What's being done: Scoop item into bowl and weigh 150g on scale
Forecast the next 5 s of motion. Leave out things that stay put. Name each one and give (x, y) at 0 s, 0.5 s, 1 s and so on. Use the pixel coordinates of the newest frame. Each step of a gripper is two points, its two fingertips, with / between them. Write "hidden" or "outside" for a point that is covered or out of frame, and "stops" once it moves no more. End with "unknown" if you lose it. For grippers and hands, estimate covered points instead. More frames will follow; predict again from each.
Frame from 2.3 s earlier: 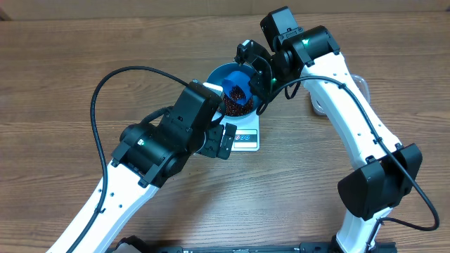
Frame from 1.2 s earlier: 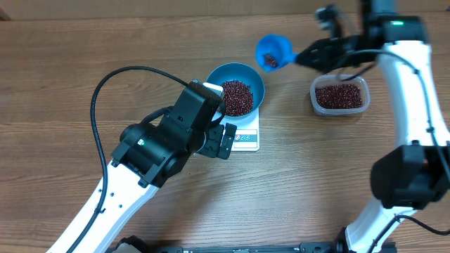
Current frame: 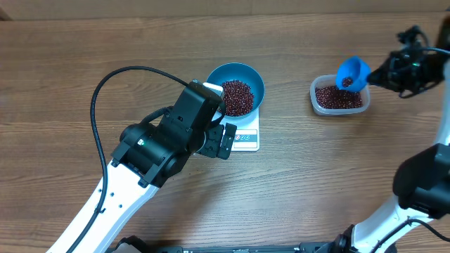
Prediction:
blue plastic scoop: (354, 74) (352, 82) (355, 88) (340, 80) (317, 67) (295, 55) (275, 60) (255, 71) (246, 78) (241, 80) (240, 79)
robot's right gripper: (368, 81)/(369, 81) (361, 88)/(361, 88) (358, 86)/(358, 86) (359, 86)/(359, 86) (352, 82)/(352, 82) (314, 59)/(314, 59) (266, 79)/(266, 79) (263, 83)/(263, 83) (263, 86)/(263, 86) (259, 86)/(259, 86) (258, 86)/(258, 86)

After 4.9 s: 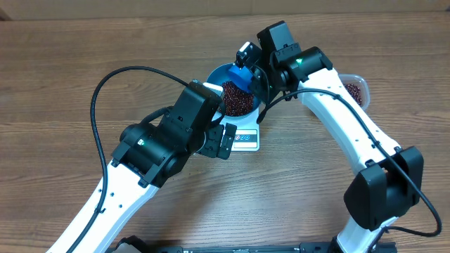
blue plastic scoop: (241, 78) (236, 85) (237, 88) (239, 86) (241, 84) (243, 82) (242, 81) (242, 81) (241, 80) (239, 82) (239, 84)
robot's right gripper: (259, 85)/(259, 85) (254, 93)/(254, 93) (254, 98)/(254, 98) (249, 101)/(249, 101) (248, 101)/(249, 101) (261, 87)/(261, 86) (259, 83)/(259, 83) (258, 85)/(258, 85) (257, 89)/(257, 89) stops

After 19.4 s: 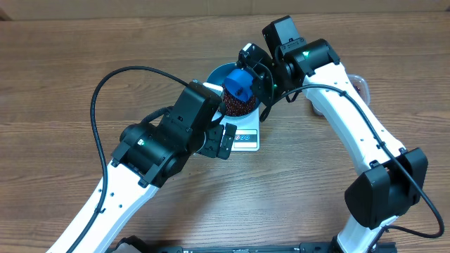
blue plastic scoop: (240, 85) (240, 86) (240, 86) (254, 68) (309, 57) (356, 66) hidden hidden (314, 92) (315, 131) (309, 146)
robot's right gripper: (257, 90)/(258, 90) (257, 91)/(257, 90) (258, 92)/(258, 91) (269, 79)/(269, 78) (355, 56)/(355, 56) (375, 81)/(375, 81) (356, 84)/(356, 84) (353, 84)/(353, 84) (325, 96)/(326, 96) (333, 140)/(333, 140) (323, 151)/(331, 157)

